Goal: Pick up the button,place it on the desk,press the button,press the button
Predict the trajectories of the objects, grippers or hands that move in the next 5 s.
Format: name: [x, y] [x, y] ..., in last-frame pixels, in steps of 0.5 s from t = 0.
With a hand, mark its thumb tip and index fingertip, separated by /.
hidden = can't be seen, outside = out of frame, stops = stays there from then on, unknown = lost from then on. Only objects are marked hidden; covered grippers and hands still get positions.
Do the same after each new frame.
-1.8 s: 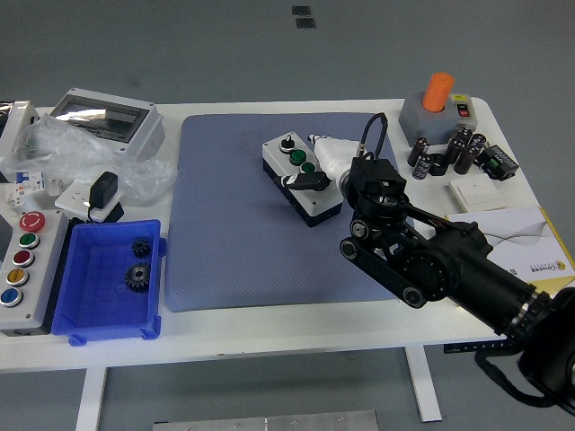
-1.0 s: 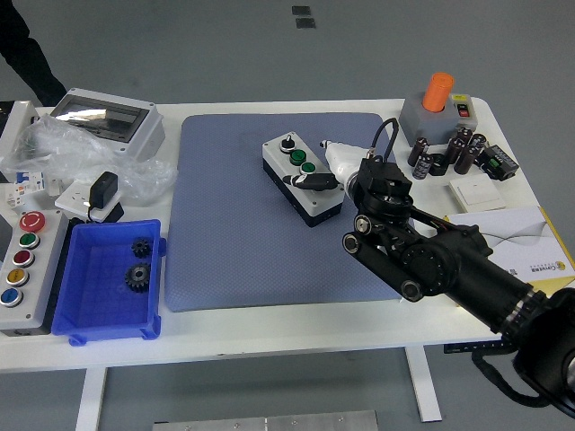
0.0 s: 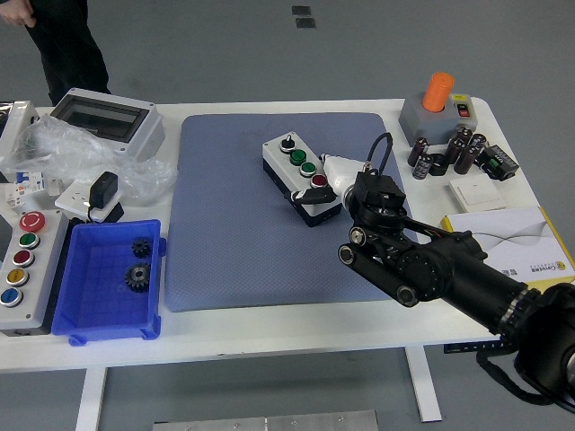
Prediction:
grey push-button control box: [303, 179] [296, 183] [290, 186] [286, 172] [286, 163] [286, 180] [280, 196] [275, 208] [282, 213] [295, 217] [302, 218]
white five-fingered robot hand: [287, 196]/[320, 159] [287, 202]/[313, 160] [286, 207]/[306, 160] [287, 196]/[300, 144] [293, 191]/[300, 135] [298, 209]/[295, 152] [298, 223]/[283, 166] [292, 234]/[277, 179] [297, 237]/[285, 185] [309, 240]/[299, 189] [315, 239]/[301, 183]

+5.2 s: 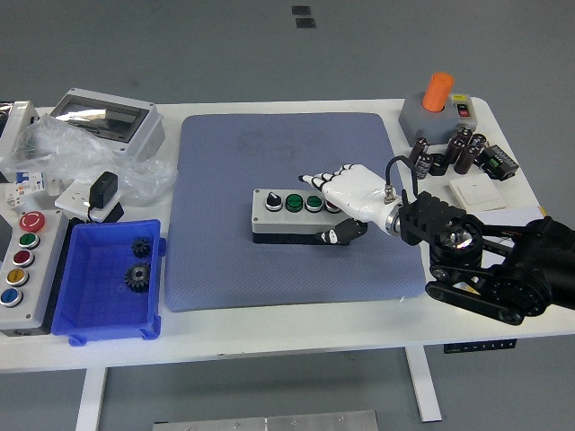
white five-fingered robot hand: [315, 236]/[299, 178] [328, 225]/[305, 174] [328, 230]/[300, 173] [351, 212]/[325, 156] [373, 227]/[352, 185] [366, 207]/[349, 181] [358, 216]/[345, 187] [358, 207]/[340, 179] [349, 167]/[332, 135] [390, 110]/[397, 62] [475, 131]/[484, 85]

